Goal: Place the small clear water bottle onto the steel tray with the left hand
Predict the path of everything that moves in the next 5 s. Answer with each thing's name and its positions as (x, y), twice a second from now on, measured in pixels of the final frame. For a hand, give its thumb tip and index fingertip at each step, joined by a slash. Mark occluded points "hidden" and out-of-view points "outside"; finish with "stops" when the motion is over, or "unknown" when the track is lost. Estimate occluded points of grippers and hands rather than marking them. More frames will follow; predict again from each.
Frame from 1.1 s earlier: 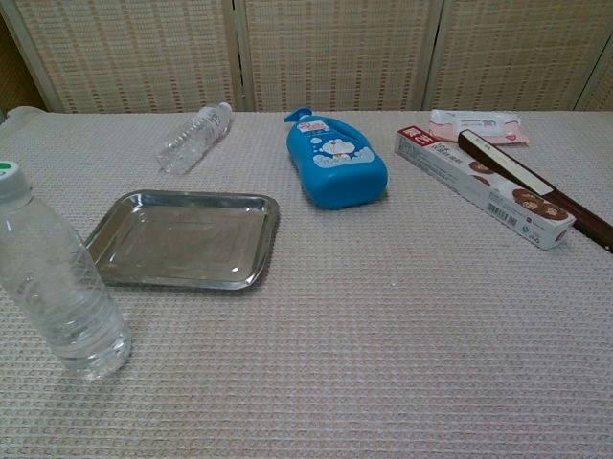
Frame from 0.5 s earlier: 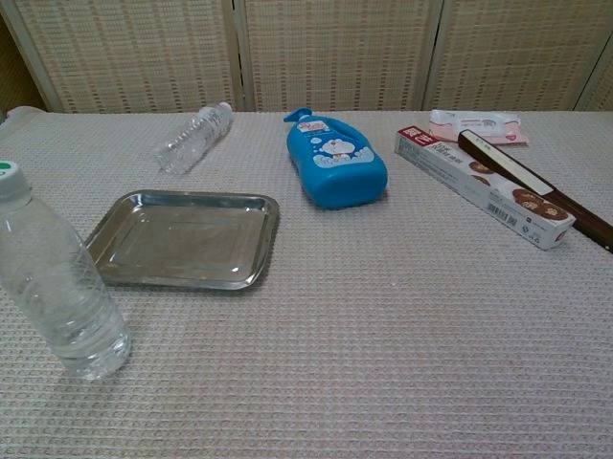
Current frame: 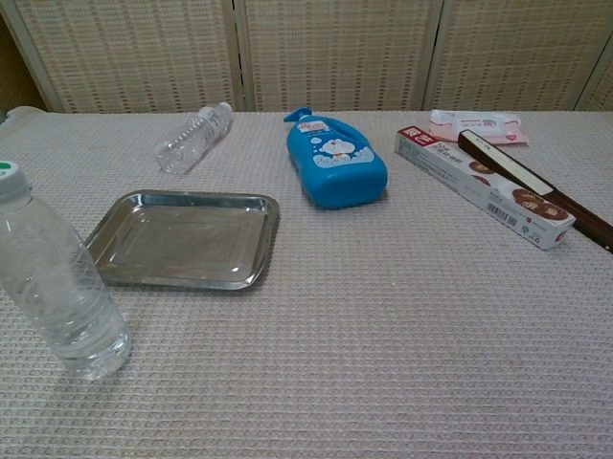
clear water bottle with white and green cap: (57, 279) (57, 279) (63, 278) (90, 269) (87, 243) (54, 164) (54, 97) (56, 94) (55, 107) (50, 92) (41, 51)
left robot hand: outside outside (39, 293)/(82, 204) (99, 283)/(125, 205) (106, 245)/(119, 201) (78, 164)/(89, 128) (71, 82)/(72, 55) (72, 82)/(72, 54) (75, 107)/(75, 73) (72, 94)/(70, 60) (66, 54)/(60, 25)

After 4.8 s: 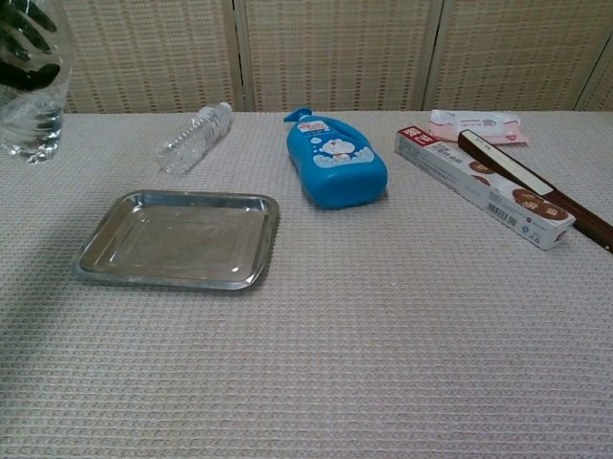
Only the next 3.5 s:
clear water bottle with white and green cap: (35, 60) (51, 38) (79, 107) (113, 136) (140, 166) (139, 166) (136, 166) (131, 166)
left robot hand: (59, 67)/(56, 30) (76, 34)/(66, 19) (98, 98)/(86, 72) (127, 121)/(110, 99) (151, 149)/(133, 130) (156, 149)/(121, 124) (140, 139)/(112, 90) (104, 145)/(95, 74)

